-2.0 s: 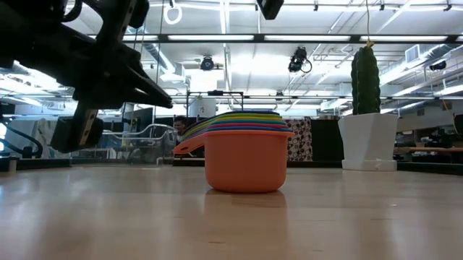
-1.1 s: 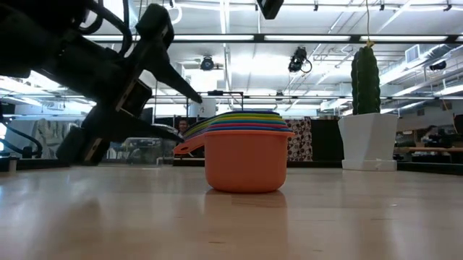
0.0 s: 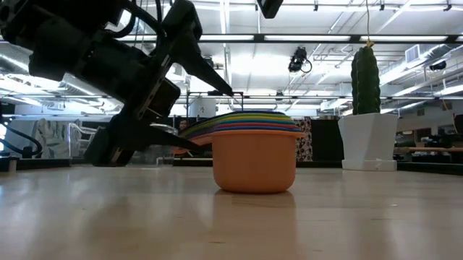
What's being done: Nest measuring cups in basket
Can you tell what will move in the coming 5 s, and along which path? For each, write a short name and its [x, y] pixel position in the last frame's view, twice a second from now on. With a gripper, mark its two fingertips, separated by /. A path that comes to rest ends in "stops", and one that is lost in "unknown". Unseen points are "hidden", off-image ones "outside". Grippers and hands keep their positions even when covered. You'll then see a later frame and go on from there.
nested colorful measuring cups: [250, 150] [251, 150] [258, 150] [258, 150] [262, 150] [271, 150] [272, 149] [273, 148] [275, 147] [278, 146] [280, 145]
robot's left gripper: [207, 149]/[236, 95] [209, 152]/[240, 99] [215, 152]/[250, 99] [217, 156]/[254, 108] [228, 173]/[269, 123] [229, 178]/[271, 131] [232, 176]/[269, 133] [238, 170]/[267, 136] [238, 169]/[267, 136] [242, 165]/[264, 138] [243, 163]/[263, 141]

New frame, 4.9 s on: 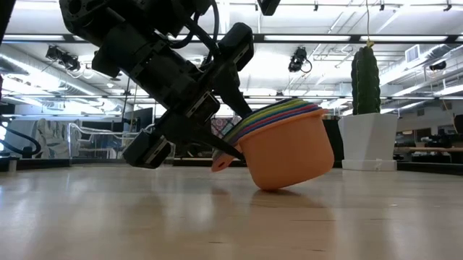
nested colorful measuring cups: [281, 145] [277, 144] [277, 144] [278, 144] [278, 144] [279, 144] [281, 144] [281, 144] [281, 144] [245, 124] [200, 99]
robot's left gripper: [243, 163]/[263, 140] [240, 160]/[257, 141] [236, 163]/[253, 145] [237, 162]/[254, 144] [239, 160]/[255, 143] [241, 160]/[256, 142] [245, 156]/[257, 142] [246, 157]/[257, 144] [243, 157]/[254, 143] [213, 145]/[223, 135] [179, 104]/[188, 95]

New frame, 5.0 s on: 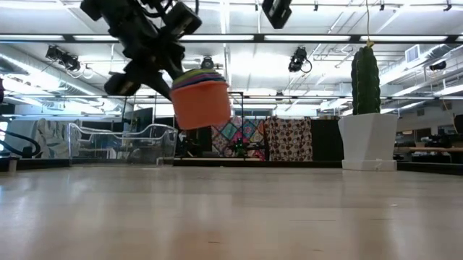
nested colorful measuring cups: [200, 99] [184, 82] [172, 78] [154, 85] [140, 93] [136, 107] [135, 121] [132, 127] [136, 131] [138, 139] [141, 146]
robot's left gripper: [179, 104]/[188, 95] [165, 86]/[173, 80] [156, 79]/[163, 74] [142, 78]/[149, 75] [125, 87]/[132, 85] [124, 102]/[131, 101] [124, 115]/[130, 114] [119, 120]/[125, 119] [124, 124]/[131, 123] [131, 139]/[138, 137] [126, 151]/[133, 150]
robot's right gripper: outside [242, 20]/[242, 22] [243, 34]/[243, 35] [245, 40]/[245, 40] [245, 40]/[245, 40] [250, 44]/[250, 44] stops

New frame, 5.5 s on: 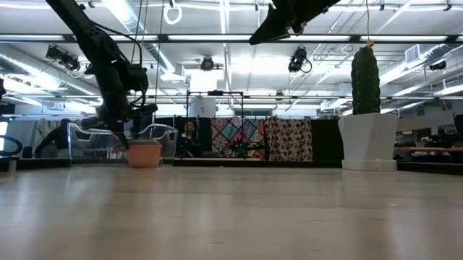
robot's left gripper: [127, 152]/[134, 150] [128, 152]/[135, 149] [138, 149]/[145, 146] [137, 149]/[144, 146] [135, 149]/[147, 144] [133, 140]/[145, 134] [138, 109]/[148, 102] [140, 73]/[147, 65] [138, 48]/[142, 37] [100, 9]/outside outside
robot's right gripper: [250, 44]/[250, 44] [250, 45]/[250, 45] [250, 45]/[250, 45] [249, 44]/[249, 44] [249, 46]/[250, 46] [249, 46]/[250, 46] [249, 46]/[250, 46] [248, 43]/[248, 43] [271, 16]/[272, 17] outside outside

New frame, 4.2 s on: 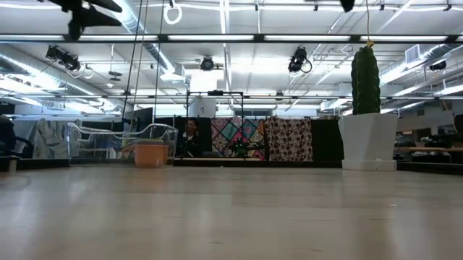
robot's left gripper: [127, 30]/[129, 18] outside outside [104, 4]/outside [123, 43]/[119, 31] [127, 49]/[121, 37] [129, 74]/[125, 66] [129, 76]/[125, 68] [129, 70]/[125, 61] stops
robot's right gripper: [300, 1]/[300, 2] outside outside outside [381, 15]/[380, 17] [380, 32]/[380, 34] [372, 68]/[371, 69] [368, 86]/[367, 87] stops

